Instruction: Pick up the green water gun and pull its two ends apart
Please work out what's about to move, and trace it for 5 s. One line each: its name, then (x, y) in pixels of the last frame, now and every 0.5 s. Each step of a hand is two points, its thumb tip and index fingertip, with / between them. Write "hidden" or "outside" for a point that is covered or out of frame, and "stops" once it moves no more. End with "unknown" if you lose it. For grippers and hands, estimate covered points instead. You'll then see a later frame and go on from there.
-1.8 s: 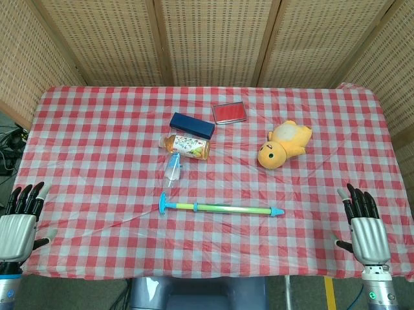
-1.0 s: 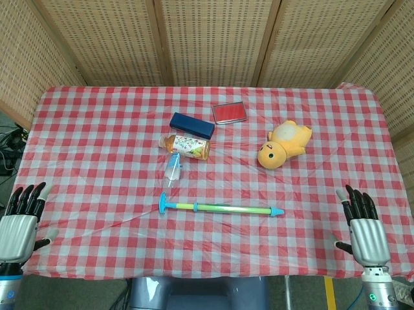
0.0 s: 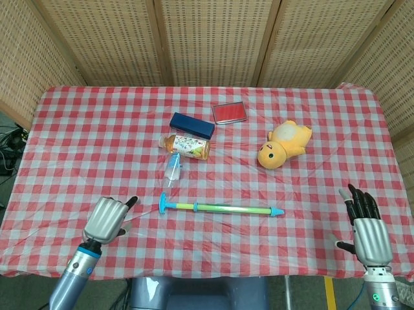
green and blue water gun: (221, 209) (221, 209) (221, 209) (221, 209) (220, 209) (221, 212) (222, 208) (190, 192) (178, 181) (177, 174) (179, 173)
left robot hand: (131, 224)/(138, 201) (154, 217)/(160, 197) (173, 211)/(179, 194) (174, 210)/(179, 196) (174, 211)/(179, 200) (173, 211)/(177, 203) (168, 203)/(172, 194) (135, 192)/(140, 183) (123, 183)/(128, 173) (124, 173)/(129, 163) (125, 172)/(132, 161)
right robot hand: (331, 236)/(340, 190) (331, 235)/(342, 190) (332, 234)/(344, 189) (332, 234)/(344, 189) (332, 235)/(343, 189) (332, 235)/(343, 189) (328, 238)/(338, 191) (311, 240)/(316, 194) (279, 233)/(274, 187) (254, 216)/(249, 183) (242, 208)/(235, 178)

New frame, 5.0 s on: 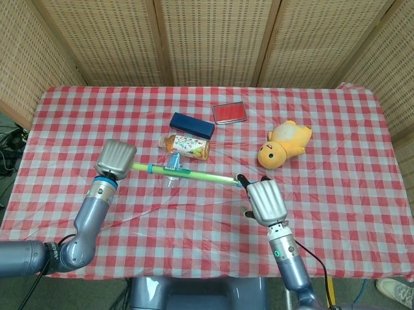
green and blue water gun: (179, 173) (180, 176) (183, 177) (184, 176) (184, 179) (186, 181) (190, 181) (195, 180) (199, 179) (203, 176) (206, 175)
left robot hand: (125, 172)/(132, 161) (127, 174)/(133, 164) (130, 176)/(136, 166) (130, 176)/(136, 166) (130, 177)/(137, 166) (131, 178)/(138, 168) (126, 180)/(133, 168) (118, 182)/(125, 170) (111, 184)/(117, 170) (104, 184)/(111, 170) (104, 184)/(111, 170)
right robot hand: (242, 208)/(235, 178) (237, 207)/(232, 179) (234, 203)/(230, 178) (236, 198)/(233, 174) (240, 196)/(240, 180) (245, 196)/(245, 183) (255, 195)/(256, 182) (273, 192)/(274, 179) (290, 188)/(291, 174) (303, 184)/(305, 170) (309, 184)/(310, 170)

